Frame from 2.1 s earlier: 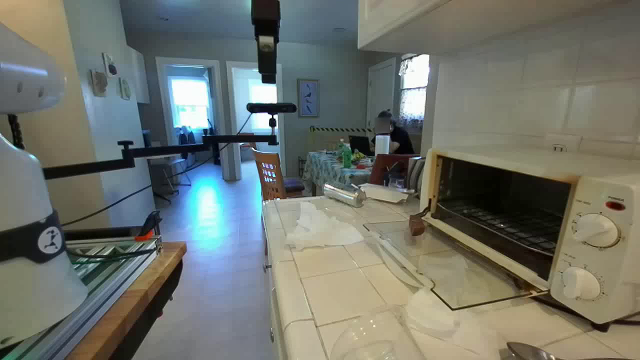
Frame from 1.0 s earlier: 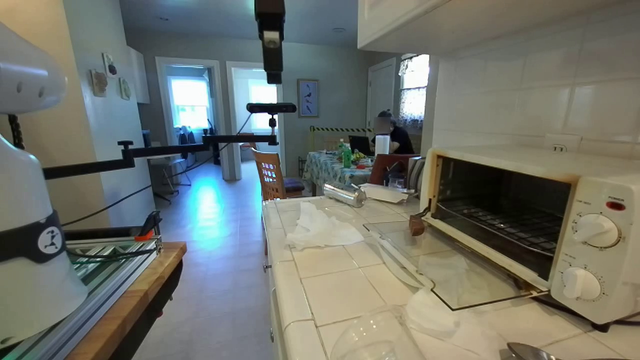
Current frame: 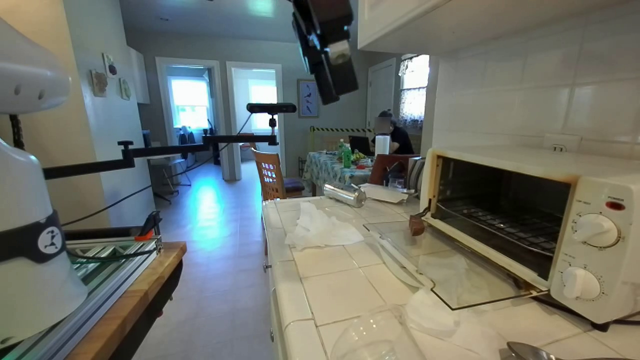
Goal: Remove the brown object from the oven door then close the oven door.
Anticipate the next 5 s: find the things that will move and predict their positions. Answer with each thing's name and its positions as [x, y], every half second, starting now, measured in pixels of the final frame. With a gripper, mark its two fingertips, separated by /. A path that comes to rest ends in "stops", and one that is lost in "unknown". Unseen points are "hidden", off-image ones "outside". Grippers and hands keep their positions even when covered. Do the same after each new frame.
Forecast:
gripper: [348, 92]/[332, 103] [417, 137]/[379, 134] [424, 149]/[384, 139] [436, 170]/[394, 157] [431, 173]/[387, 161] [446, 191]/[397, 181] [459, 194]/[410, 186] [453, 206]/[407, 198] [449, 211]/[404, 204] [445, 213]/[401, 205] [440, 222]/[398, 213]

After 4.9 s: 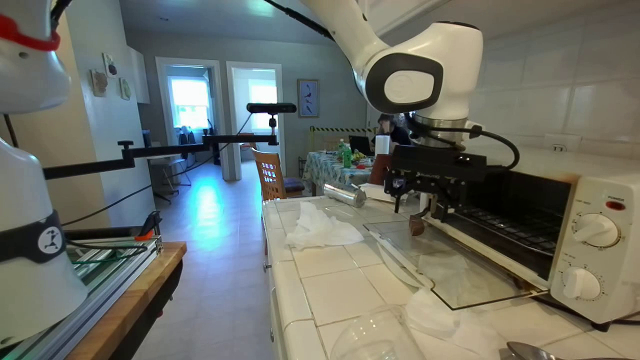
small brown block: [417, 226] [417, 226] [418, 226] [411, 217] [393, 188] [397, 209] [399, 203] [394, 212] [382, 219] stops
gripper: [441, 221]/[398, 213] [435, 226]/[401, 219] [425, 228]/[413, 225] [418, 218]/[406, 216] [399, 191]/[388, 189] [403, 212]/[392, 209] [405, 205]/[394, 203] [400, 214]/[389, 211] [407, 215]/[384, 210] [406, 209]/[372, 199] [391, 188]/[358, 174]

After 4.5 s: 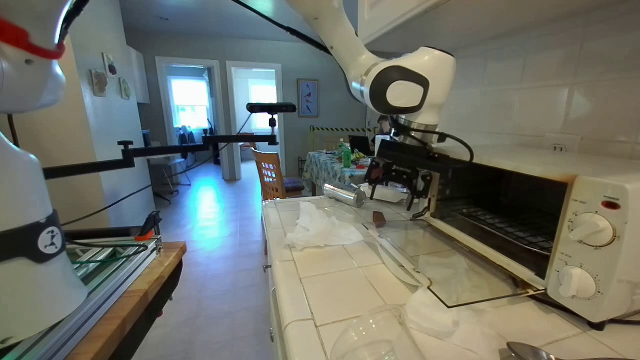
gripper: [407, 210]/[373, 200] [391, 190]/[358, 176] [390, 174]/[354, 161] [390, 176]/[355, 163] [375, 176]/[346, 162] [356, 185]/[336, 173] [350, 194]/[332, 185] [340, 196]/[324, 194] [351, 191]/[334, 199] [368, 188]/[350, 193] [376, 189]/[355, 199]

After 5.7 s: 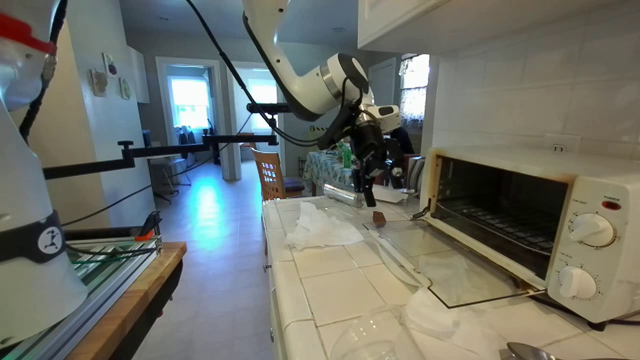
gripper: [399, 188]/[374, 205] [407, 195]/[382, 212] [408, 198]/[383, 214] [405, 200]/[381, 215] [400, 203]/[376, 218] [396, 207]/[371, 223] [391, 206]/[367, 224] [386, 199]/[362, 219] [380, 193]/[358, 216] [384, 187]/[362, 210] [395, 188]/[372, 209]

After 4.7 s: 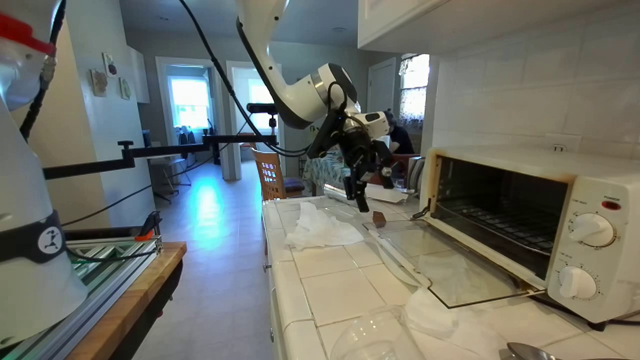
gripper: [390, 187]/[367, 210] [398, 190]/[375, 209] [397, 199]/[373, 217] [396, 203]/[372, 220] [396, 207]/[372, 223] [394, 215]/[369, 231] [395, 214]/[370, 232] [395, 209]/[371, 228] [393, 197]/[369, 220] [394, 179]/[370, 208] [387, 182]/[362, 210]

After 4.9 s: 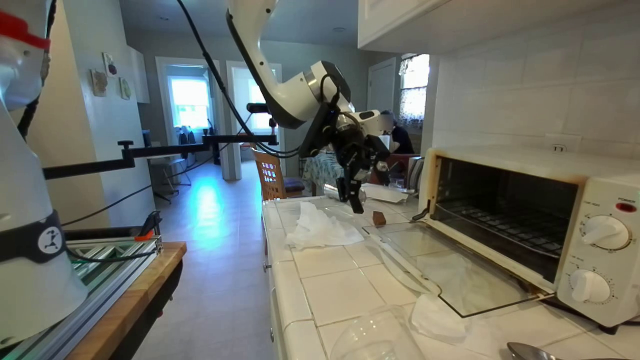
gripper: [386, 182]/[362, 210] [408, 179]/[381, 208] [425, 181]/[397, 208] [424, 188]/[397, 211] [420, 196]/[393, 217] [416, 200]/[388, 220] [415, 203]/[387, 223] [412, 207]/[383, 226] stops

